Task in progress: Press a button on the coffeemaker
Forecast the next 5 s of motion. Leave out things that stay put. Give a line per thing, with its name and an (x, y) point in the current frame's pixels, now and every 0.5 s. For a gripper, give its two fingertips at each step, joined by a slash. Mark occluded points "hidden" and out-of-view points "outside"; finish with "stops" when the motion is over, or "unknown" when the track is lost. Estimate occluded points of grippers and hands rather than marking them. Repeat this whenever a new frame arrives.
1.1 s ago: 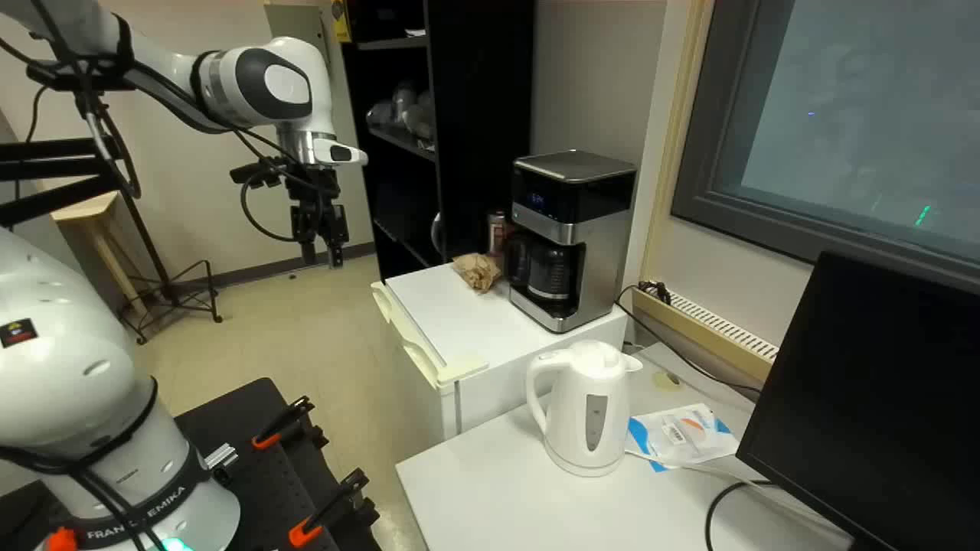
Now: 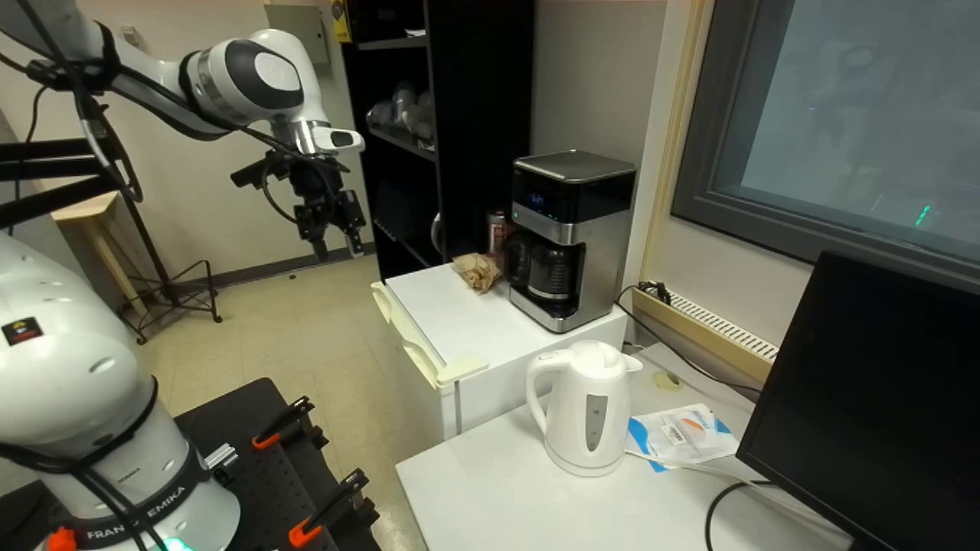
gripper: (361, 255)/(330, 262) (402, 238)/(365, 258) (441, 221)/(414, 245) (462, 217)/(456, 225) (479, 214)/(477, 216) (496, 215)/(495, 216) (518, 219)/(517, 221) (536, 223)/(535, 225) (546, 224)/(545, 225) stops

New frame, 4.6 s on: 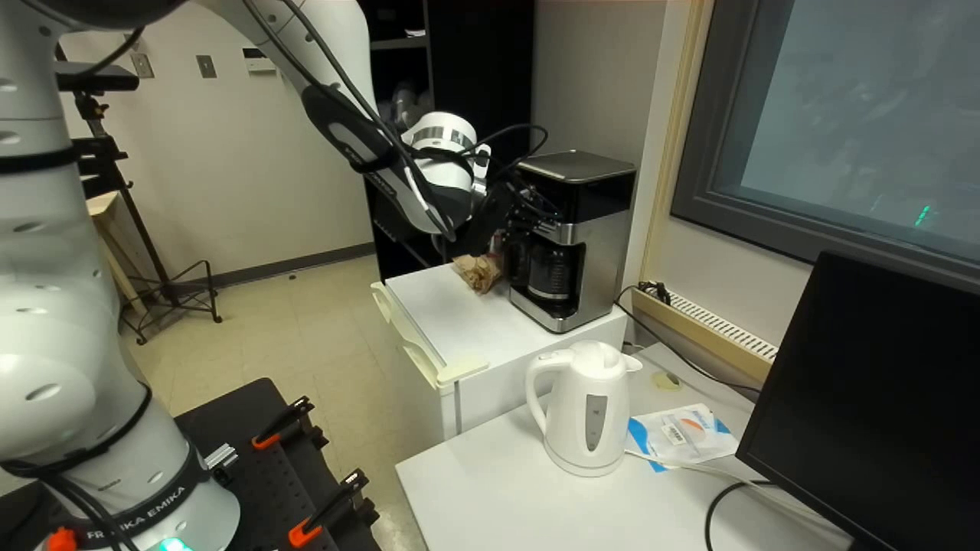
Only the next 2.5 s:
gripper: (552, 225)/(551, 227) (552, 226)/(551, 227) (534, 219)/(533, 221) (503, 218)/(502, 220) (474, 222)/(474, 223) (449, 245)/(448, 245)

